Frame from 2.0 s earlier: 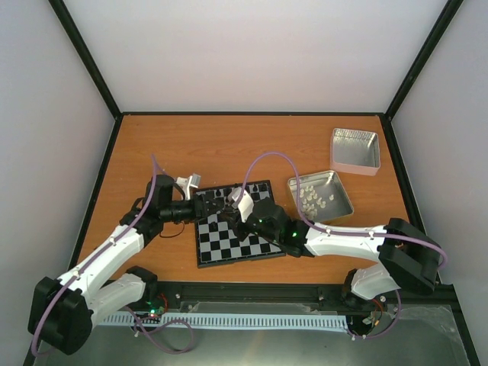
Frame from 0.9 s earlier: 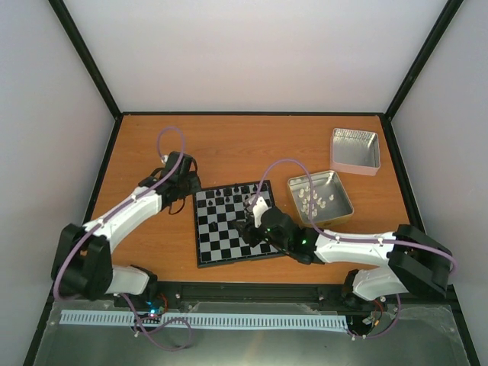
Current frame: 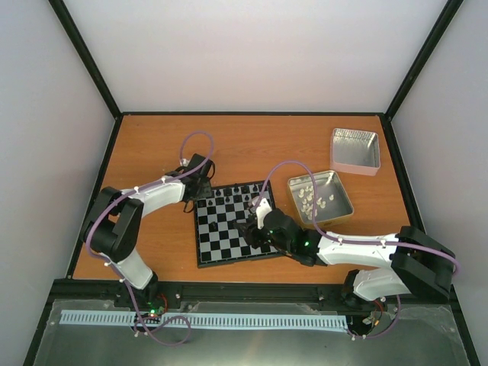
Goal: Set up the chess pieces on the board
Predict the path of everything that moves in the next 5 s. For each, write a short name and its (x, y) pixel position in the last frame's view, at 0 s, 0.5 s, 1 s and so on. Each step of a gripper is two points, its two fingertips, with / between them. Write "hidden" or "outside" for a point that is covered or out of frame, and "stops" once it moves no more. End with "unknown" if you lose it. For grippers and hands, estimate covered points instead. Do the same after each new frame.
black chess knight: (235, 223) (235, 223) (235, 223) (235, 223) hidden hidden hidden (216, 201) (213, 200) (210, 193) (208, 186)
left gripper: (204, 194)/(199, 195) (204, 194)/(199, 195) (204, 195)/(198, 196) (203, 193)/(197, 195) (194, 193)/(192, 199) (195, 196)/(193, 203) (199, 195)/(197, 204) (210, 198)/(209, 206) (214, 198)/(213, 203) (212, 192)/(210, 196) (209, 185)/(208, 188)
right gripper: (234, 227)/(238, 221) (234, 227)/(238, 221) (234, 227)/(237, 221) (232, 226)/(236, 221) (230, 228)/(236, 224) (227, 229)/(232, 226) (229, 224)/(233, 222) (220, 210)/(222, 206) (214, 200)/(214, 194) (222, 196)/(222, 189) (230, 192)/(230, 184)

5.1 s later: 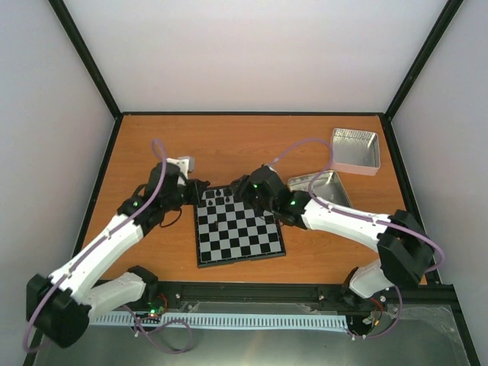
left gripper: (209, 183)/(207, 186) (211, 189)/(207, 191) (213, 194)/(207, 194) (213, 193)/(206, 194) (210, 189)/(204, 190) (195, 183)/(191, 190) (186, 184)/(184, 193) (188, 186)/(185, 196) (199, 192)/(197, 202) (217, 202)/(215, 210) (219, 206)/(218, 212)
right gripper: (233, 191)/(233, 183) (252, 206)/(252, 198) (265, 217)/(265, 207) (264, 217)/(264, 208) (259, 220)/(259, 211) (228, 228)/(232, 221) (210, 233)/(216, 227) (210, 231)/(217, 226) (214, 226)/(218, 222) (218, 220)/(221, 217) (217, 217)/(220, 214)

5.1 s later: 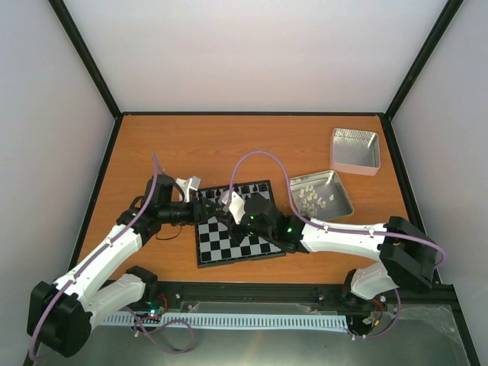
black chess pawn: (218, 215) (221, 213) (221, 213) (223, 202) (227, 189) (227, 188) (226, 188) (252, 191) hidden hidden (265, 195)
left gripper: (220, 207)/(218, 213) (222, 208)/(220, 213) (222, 205)/(221, 209) (224, 194)/(222, 198) (226, 185)/(225, 190) (226, 182)/(224, 189) (224, 182)/(224, 191) (210, 184)/(207, 194) (201, 188)/(197, 199) stops
right gripper: (217, 217)/(220, 213) (219, 215)/(222, 211) (219, 215)/(222, 211) (223, 204)/(225, 201) (228, 193)/(229, 189) (227, 191)/(228, 187) (225, 190)/(227, 186) (252, 194)/(252, 189) (261, 196)/(264, 193) stops

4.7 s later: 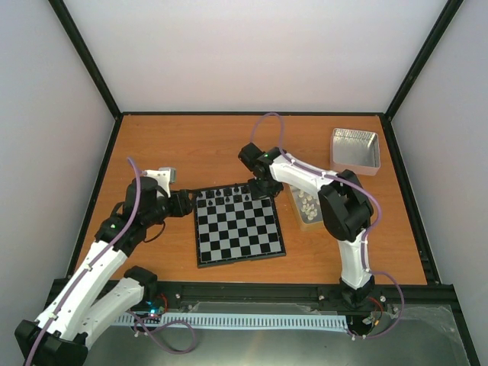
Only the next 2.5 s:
left gripper: (198, 191)/(195, 202) (198, 191)/(195, 202) (198, 191)/(195, 202) (201, 191)/(198, 203) (186, 183)/(163, 185) (142, 173)/(107, 172)
right gripper: (262, 197)/(266, 194) (262, 197)/(266, 194) (260, 194)/(267, 192) (271, 201)/(272, 193) (312, 185)/(336, 181) (358, 174)/(394, 179)

